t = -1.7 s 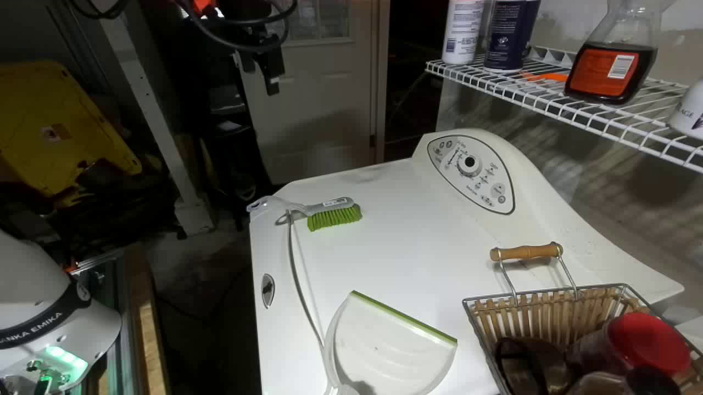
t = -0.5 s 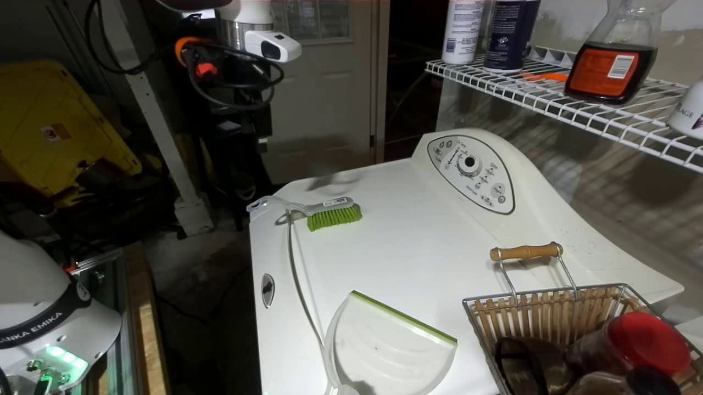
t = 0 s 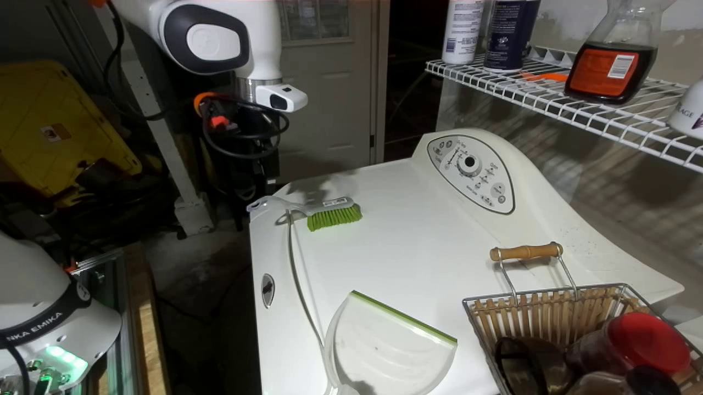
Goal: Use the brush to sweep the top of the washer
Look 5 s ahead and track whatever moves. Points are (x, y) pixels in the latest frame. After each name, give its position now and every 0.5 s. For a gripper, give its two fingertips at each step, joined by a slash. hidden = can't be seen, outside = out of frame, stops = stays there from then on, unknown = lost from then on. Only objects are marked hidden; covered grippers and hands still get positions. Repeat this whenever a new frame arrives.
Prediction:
white hand brush with green bristles: (314, 211) (314, 211) (314, 211) (314, 211) (313, 174) (309, 145) (298, 159) (300, 173) (314, 185) (327, 202) (328, 208)
gripper: (271, 191)/(261, 174) (271, 212)/(263, 195) (278, 216)/(273, 203) (277, 216)/(275, 208) (286, 187)/(282, 180) (280, 148)/(273, 143) (273, 166)/(266, 160) (276, 180)/(269, 173) (286, 194)/(280, 186) (287, 219)/(283, 209) (286, 219)/(282, 209)

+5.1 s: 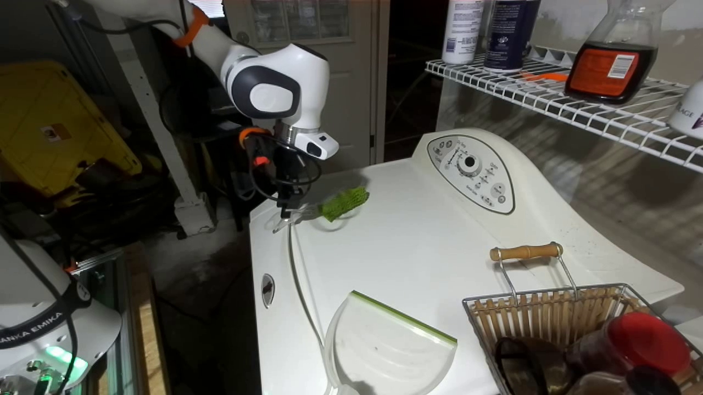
white hand brush with green bristles: (328, 208) (328, 208) (328, 208) (328, 208) (328, 208) (328, 208) (331, 203) (329, 166) (337, 168) (345, 174) (344, 177)
gripper: (286, 218)/(282, 208) (286, 200)/(279, 183) (287, 201)/(278, 182) (279, 218)/(271, 198) (282, 220)/(276, 201) (285, 228)/(283, 219) (283, 216)/(283, 213) (284, 178)/(282, 174) (287, 173)/(285, 168) stops

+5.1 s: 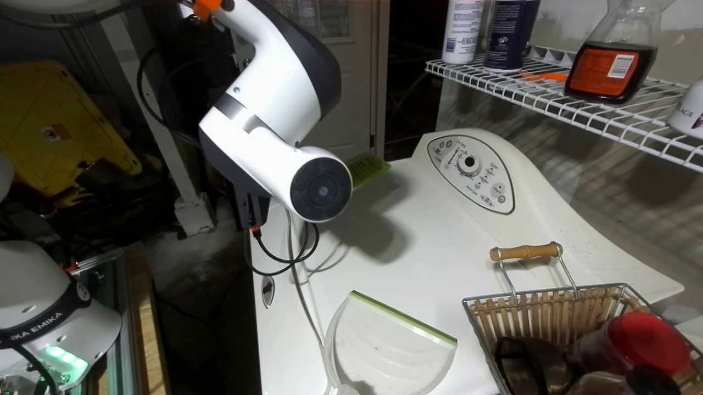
white hand brush with green bristles: (344, 178) (336, 173) (323, 162) (315, 157) (314, 163) (319, 169) (334, 176) (359, 189) (373, 198) (368, 177) (358, 162)
gripper: (285, 170)/(284, 164) (284, 164)/(285, 158) (266, 139)/(268, 134) (265, 140)/(266, 136) (274, 154)/(275, 150) (277, 161)/(279, 156) (293, 166)/(295, 162) (321, 177)/(322, 172) (334, 182)/(336, 178) (336, 150)/(337, 146) (315, 141)/(316, 137)

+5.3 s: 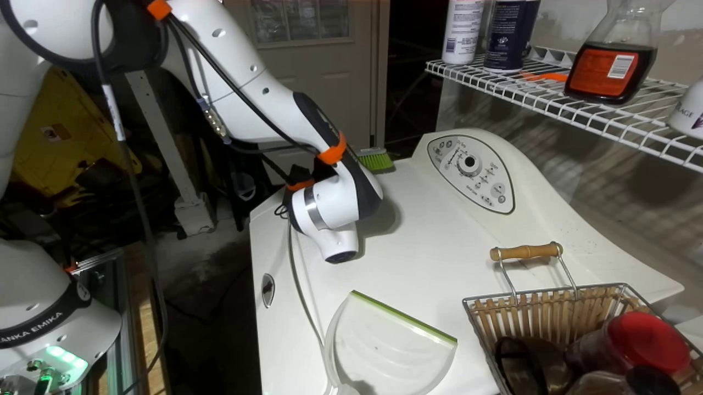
white hand brush with green bristles: (350, 160) (361, 167) (370, 176) (376, 189) (385, 208) (387, 211) (367, 189) (338, 158) (329, 165) (341, 174) (356, 182)
gripper: (317, 143)/(318, 139) (329, 148)/(330, 145) (337, 158)/(338, 154) (336, 174)/(337, 170) (340, 194)/(342, 190) (350, 196)/(352, 192) (331, 153)/(332, 148) (299, 137)/(300, 132) (290, 155)/(291, 151) (306, 164)/(307, 159) (319, 172)/(320, 168)

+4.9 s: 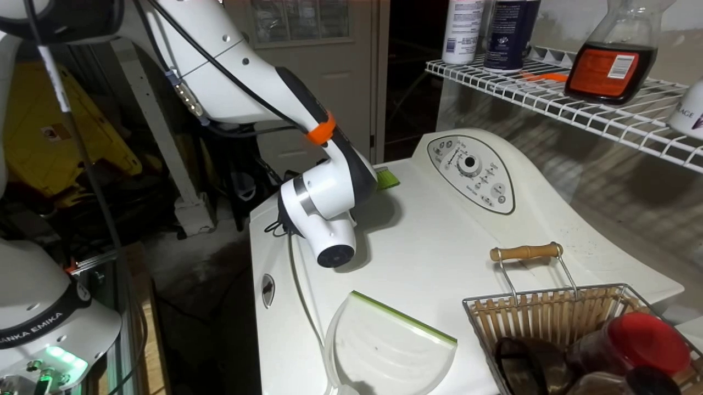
white hand brush with green bristles: (354, 180) (369, 196) (380, 207) (388, 215) (378, 160) (376, 142) (376, 135) (379, 146) (383, 156) (387, 161) (392, 165)
gripper: (317, 171)/(318, 166) (332, 184)/(333, 179) (342, 198)/(344, 194) (349, 193)/(351, 188) (339, 138)/(341, 133) (343, 107)/(345, 103) (339, 117)/(342, 113) (342, 126)/(343, 122) (356, 136)/(358, 132) (364, 144)/(366, 140) (372, 150)/(374, 146)

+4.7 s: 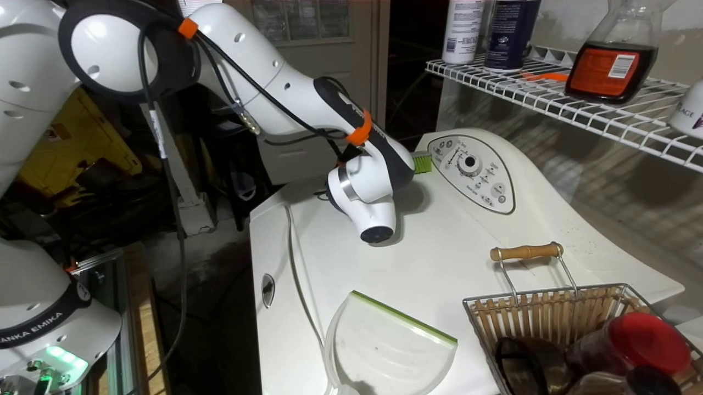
white hand brush with green bristles: (390, 162) (394, 168) (396, 174) (398, 180) (408, 193) (425, 208) (431, 210) (421, 200) (411, 193) (400, 194) (390, 195)
gripper: (367, 146)/(369, 142) (377, 156)/(379, 153) (393, 175)/(396, 172) (395, 177)/(399, 174) (401, 187)/(404, 183) (405, 204)/(409, 201) (406, 216)/(411, 213) (400, 177)/(404, 173) (369, 127)/(373, 123) (335, 126)/(337, 123) (319, 125)/(329, 102)

